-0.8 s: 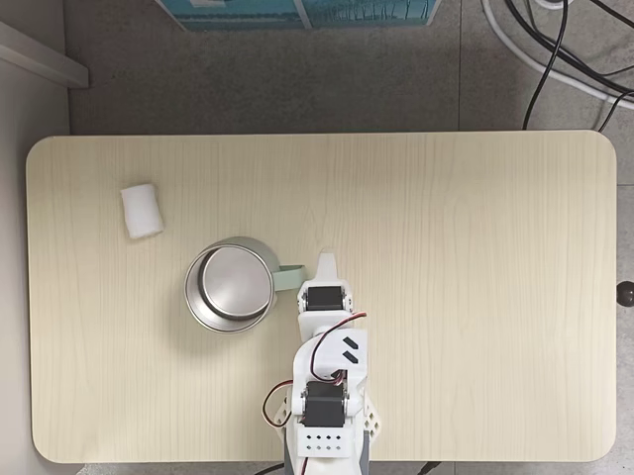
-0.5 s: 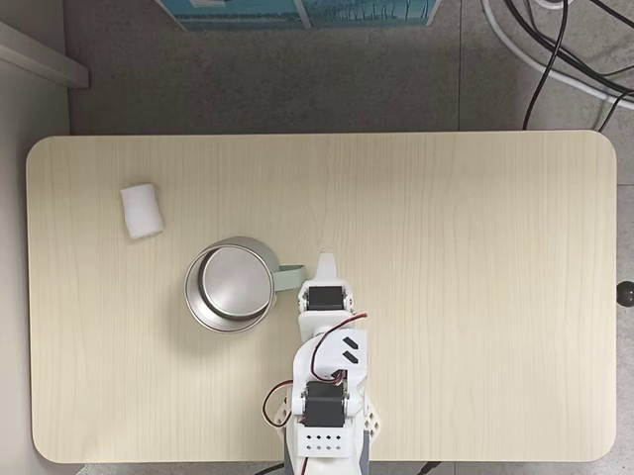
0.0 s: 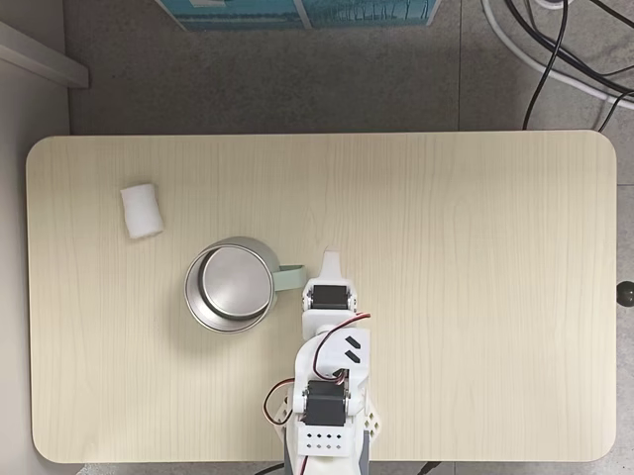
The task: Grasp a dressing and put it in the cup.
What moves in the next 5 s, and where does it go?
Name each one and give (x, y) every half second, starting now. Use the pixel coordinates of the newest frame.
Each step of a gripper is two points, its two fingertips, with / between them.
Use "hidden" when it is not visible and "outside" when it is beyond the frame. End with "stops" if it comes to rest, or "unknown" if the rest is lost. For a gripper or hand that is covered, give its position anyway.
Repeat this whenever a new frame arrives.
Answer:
white gauze dressing roll: (142, 211) (142, 211) (142, 211) (142, 211) hidden (142, 211) hidden hidden (238, 296) (230, 291) (223, 286)
white robot gripper: (332, 250)/(332, 246) (317, 260)/(319, 255) (223, 241)/(249, 234) (146, 224)/(189, 215) (135, 219)/(174, 206) (129, 217)/(162, 208) (131, 223)/(157, 216) (169, 255)/(196, 253) (208, 287)/(234, 289) (213, 294)/(247, 299) (202, 289)/(244, 294)

